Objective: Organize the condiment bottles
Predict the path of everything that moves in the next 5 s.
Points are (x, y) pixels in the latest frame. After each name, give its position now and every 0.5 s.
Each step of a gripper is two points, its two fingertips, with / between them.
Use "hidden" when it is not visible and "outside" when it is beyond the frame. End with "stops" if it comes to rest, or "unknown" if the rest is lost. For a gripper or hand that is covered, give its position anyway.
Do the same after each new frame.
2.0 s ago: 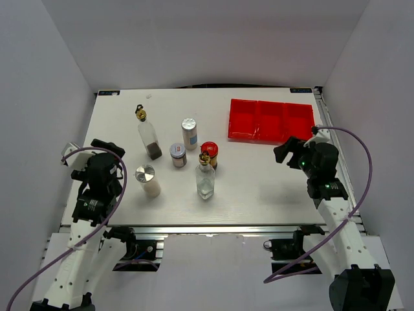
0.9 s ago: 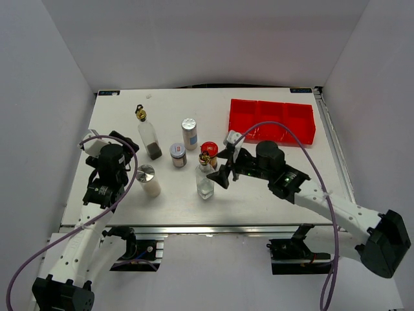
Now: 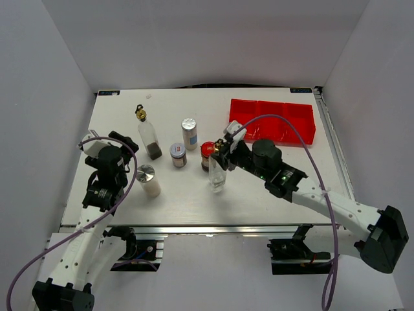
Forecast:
clear glass bottle with gold spout: (217, 169) (252, 120) (247, 109) (246, 104) stops
glass bottle with dark sauce: (149, 135) (149, 135) (149, 135) (149, 135) (149, 135) (149, 135) (150, 136) (152, 137) (174, 105) (207, 83) (233, 101)
robot's left gripper: (112, 153)/(128, 138) (114, 152)/(130, 137) (117, 147)/(134, 134) (119, 145)/(137, 133) (121, 141)/(140, 131) (130, 131)/(150, 124) (132, 122)/(151, 116) (140, 116)/(148, 114) (141, 83)/(150, 82) (198, 57)/(207, 58) (231, 80)/(239, 82)
robot's right gripper: (210, 152)/(216, 145) (246, 97)/(254, 94) (243, 88)/(251, 86) (243, 78)/(250, 77) (247, 82)/(255, 82) (244, 77)/(264, 78) (253, 76)/(275, 77) (273, 95)/(297, 97) (275, 111)/(298, 112) (291, 119)/(314, 126) (304, 131)/(326, 142)

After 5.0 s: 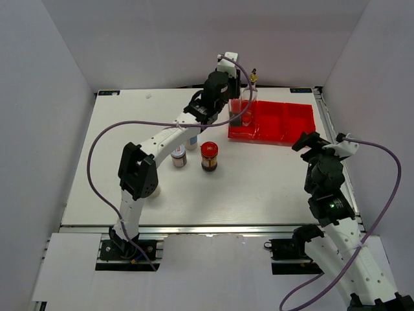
glass bottle with dark sauce: (235, 102) (240, 104) (245, 105) (244, 108) stops
silver-lidded shaker with blue label: (190, 134) (190, 134) (190, 134) (190, 134) (190, 134) (190, 134) (190, 134) (190, 134) (197, 128) (213, 113) (273, 120)
robot's left gripper: (232, 79)/(240, 81) (237, 82)/(245, 83) (243, 84)/(251, 85) (239, 91)/(255, 94) (237, 90)/(259, 95) (190, 102)/(215, 102) (121, 144)/(140, 130) (115, 149)/(133, 135) (114, 151)/(132, 136) stops
robot's right gripper: (304, 132)/(325, 143) (303, 135)/(324, 146) (303, 137)/(324, 147) (303, 136)/(325, 146) (298, 137)/(320, 145) (260, 145)/(281, 141) (203, 143)/(218, 131) (176, 127)/(193, 119) (180, 126)/(192, 120) (202, 105)/(217, 98) (275, 108)/(292, 108)

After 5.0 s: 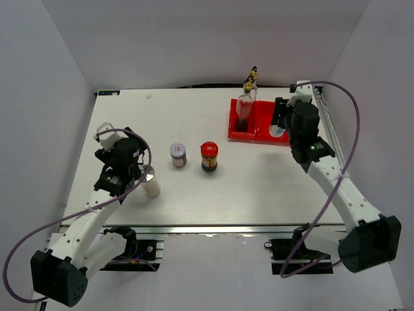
silver-lidded shaker with blue label: (279, 121) (271, 112) stops
silver-lidded beige shaker: (148, 181) (148, 181) (148, 181) (148, 181) (149, 179) (151, 170) (179, 142) (211, 138) (216, 150) (226, 150) (233, 149)
robot's left gripper: (116, 152)/(134, 138) (115, 152)/(133, 137) (121, 151)/(139, 137) (121, 155)/(140, 142) (132, 170)/(152, 160) (137, 177)/(154, 171) (160, 131)/(176, 127) (205, 131)/(223, 132) (207, 140)/(225, 142) (217, 142)/(234, 146) (215, 136)/(236, 140)
robot's right gripper: (275, 108)/(292, 108) (266, 98)/(280, 98) (265, 99)/(279, 99) (268, 96)/(288, 97) (282, 90)/(305, 93) (290, 103)/(312, 109) (289, 131)/(310, 138) (238, 159)/(245, 136) (219, 162)/(224, 139) (216, 163)/(222, 142) (215, 158)/(221, 141)

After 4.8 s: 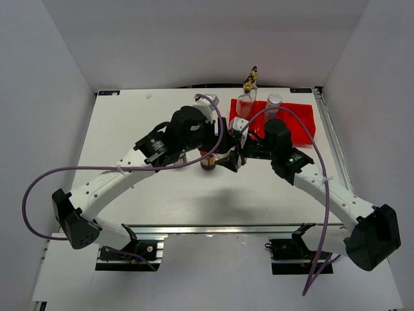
silver-lidded beige shaker: (230, 150) (237, 146) (278, 126) (276, 118) (274, 114) (276, 120) stops
red-lidded sauce jar: (208, 155) (208, 155) (208, 155) (208, 155) (208, 155) (208, 155) (208, 155) (208, 155) (208, 155) (227, 158) (272, 149)
robot's left gripper: (218, 140)/(235, 144) (199, 123)/(222, 125) (154, 126)/(176, 119) (149, 134)/(171, 127) (148, 133)/(169, 126) (148, 132)/(170, 126) (145, 139)/(167, 132) (147, 149)/(168, 141) (142, 147)/(163, 139) stops
robot's right gripper: (214, 161)/(219, 143) (226, 151)/(235, 138) (264, 122)/(280, 120) (264, 107)/(280, 105) (264, 109)/(279, 108) (265, 108)/(283, 108) (275, 99)/(295, 102) (223, 145)/(242, 139) (202, 158)/(218, 149) (210, 158)/(225, 151) (267, 144)/(285, 146)

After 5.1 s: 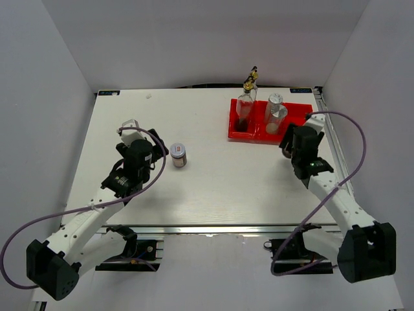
red-lidded sauce jar: (290, 144) (299, 106) (297, 110) stops
small white-lidded jar: (179, 155) (179, 155) (179, 155) (179, 155) (179, 155) (179, 155) (180, 154) (192, 155) (216, 165) (218, 165) (223, 165)
robot's left gripper: (141, 149)/(161, 141) (141, 150)/(161, 142) (140, 151)/(160, 143) (142, 151)/(162, 143) (151, 151)/(172, 145) (165, 151)/(185, 149) (173, 150)/(188, 150) (181, 151)/(196, 152) (210, 160)/(223, 166) (212, 159)/(225, 165) (208, 151)/(226, 158)
robot's right gripper: (288, 137)/(305, 142) (297, 100)/(313, 105) (293, 103)/(308, 108) (290, 105)/(307, 111) (303, 83)/(323, 91) (286, 115)/(303, 122) (256, 138)/(273, 137) (230, 171)/(242, 159) (215, 178)/(224, 163) (211, 175)/(217, 162) (213, 173)/(220, 161)

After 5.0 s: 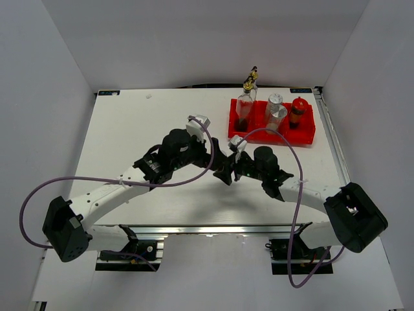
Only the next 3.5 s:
small white-lidded jar: (224, 165) (272, 137) (305, 123) (301, 116) (299, 121) (298, 124) stops
robot's left gripper: (208, 150)/(226, 158) (190, 139)/(211, 142) (159, 143)/(178, 138) (148, 145)/(168, 139) (148, 150)/(167, 144) (148, 151)/(168, 145) (148, 150)/(168, 145) (148, 146)/(167, 139)
robot's right gripper: (213, 172)/(221, 161) (260, 140)/(275, 138) (296, 124)/(311, 128) (293, 116)/(307, 119) (292, 120)/(305, 123) (292, 119)/(306, 122) (293, 112)/(310, 116) (310, 102)/(330, 110)

